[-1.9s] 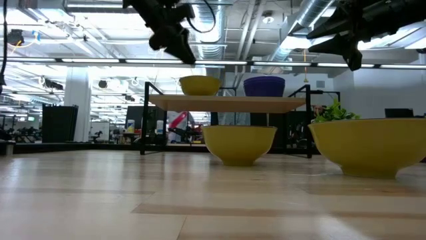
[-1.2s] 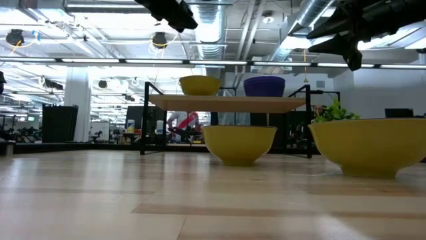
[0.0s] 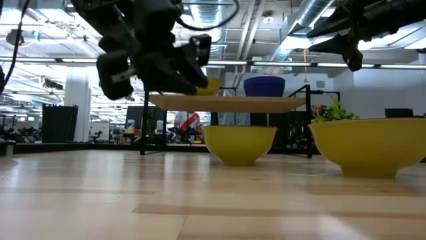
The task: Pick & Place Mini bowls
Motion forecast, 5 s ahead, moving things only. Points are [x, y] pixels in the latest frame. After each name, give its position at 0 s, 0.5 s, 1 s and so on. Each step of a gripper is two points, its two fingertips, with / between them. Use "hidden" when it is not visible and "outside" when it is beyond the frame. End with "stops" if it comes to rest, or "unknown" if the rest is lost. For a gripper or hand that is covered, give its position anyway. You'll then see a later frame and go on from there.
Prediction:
yellow bowl: [240, 145] [240, 145] [240, 145] [239, 145] [238, 145] [235, 142] [231, 121] [226, 74] [222, 27] [201, 1] [204, 15]
robot's left gripper: [198, 74]/[185, 79] [211, 101]/[199, 107] [209, 106]/[199, 111] [210, 115]/[198, 120] [212, 129]/[199, 135] [211, 135]/[207, 138] [213, 117]/[212, 118] [217, 39]/[217, 39] [215, 25]/[215, 25] outside [200, 29]/[200, 30]

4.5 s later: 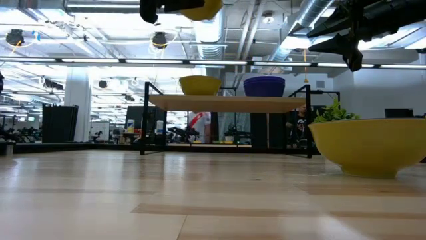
yellow bowl: [201, 1] [204, 15] [200, 9] [196, 20] [198, 53] [198, 61] [200, 62] [201, 67] [201, 73] [200, 75] [200, 76]
robot's left gripper: outside [200, 29]/[200, 30] [199, 27]/[199, 28] [194, 20]/[194, 20] [193, 61]/[193, 62] [193, 63]/[192, 63] [195, 61]/[195, 61] [198, 71]/[198, 71] [198, 73]/[198, 73] stops

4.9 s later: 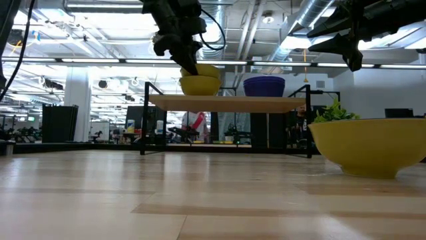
robot's left gripper: [198, 75]/[197, 75] [198, 78]/[196, 78] [199, 73]/[197, 74] [199, 61]/[197, 61] [197, 66]/[195, 67] [199, 35]/[197, 34] [165, 39]/[164, 35] [132, 57]/[132, 53] [108, 82]/[109, 78] [100, 64]/[99, 58] [98, 61]/[97, 55]
robot's right gripper: [307, 38]/[308, 49] [307, 38]/[308, 49] [307, 38]/[308, 49] [307, 38]/[308, 49] [307, 38]/[308, 49] [307, 38]/[308, 49] [306, 37]/[308, 50] [306, 37]/[308, 50] [318, 20]/[317, 35] outside outside

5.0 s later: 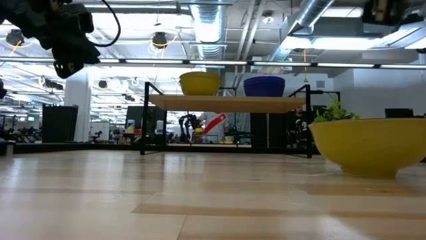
yellow bowl: [371, 147] [371, 147] [371, 147] [371, 147] [379, 148] [383, 148] [385, 148] [387, 148] [388, 148] [384, 148] [371, 145]
robot's left gripper: [98, 61]/[97, 55] [99, 63]/[98, 56] [99, 63]/[98, 56] [100, 62]/[98, 56] [100, 62]/[99, 55] [102, 70]/[101, 64] [105, 72]/[104, 66] [107, 70]/[106, 64] [109, 68]/[108, 62] [110, 67]/[109, 60] [112, 65]/[111, 59]
robot's right gripper: outside outside outside [416, 96]/[401, 105] outside/[411, 132] outside/[425, 102] outside outside outside outside [424, 144]/[407, 143]

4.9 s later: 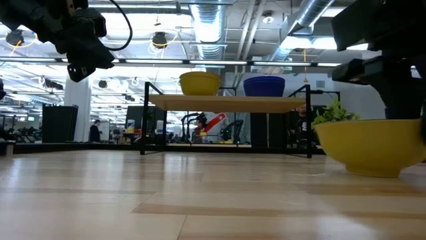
yellow bowl: [373, 147] [361, 136] [296, 56] [265, 39] [234, 21] [203, 4] [200, 34] [200, 61] [201, 69] [200, 72] [200, 75]
robot's left gripper: [112, 65]/[111, 59] [113, 63]/[112, 57] [115, 62]/[114, 55] [116, 60]/[115, 53] [117, 58]/[116, 51] [119, 56]/[118, 49] [120, 54]/[119, 47] [123, 56]/[122, 49] [128, 56]/[127, 49] [129, 53]/[128, 47] [130, 52]/[129, 45]
robot's right gripper: outside/[406, 143] [394, 127]/[393, 127] [313, 42]/[313, 42] outside outside [205, 3]/[205, 3] [207, 28]/[207, 28] [207, 69]/[207, 69] [208, 70]/[208, 70] stops

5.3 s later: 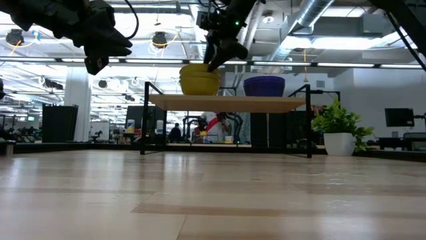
robot's left gripper: [130, 52]/[129, 45] [130, 52]/[129, 45] [131, 53]/[130, 46] [132, 54]/[132, 48] [128, 33]/[127, 26] [123, 22]/[121, 15] [123, 22]/[121, 15] [120, 21]/[116, 14] [111, 29]/[106, 22] [111, 47]/[106, 41] [111, 47]/[106, 41]
robot's right gripper: [209, 70]/[205, 65] [209, 60]/[203, 51] [218, 41]/[215, 31] outside/[249, 2] outside outside/[302, 4] outside/[333, 16] [356, 7]/[345, 26] [346, 22]/[336, 41] [337, 52]/[330, 69] [337, 52]/[330, 67]

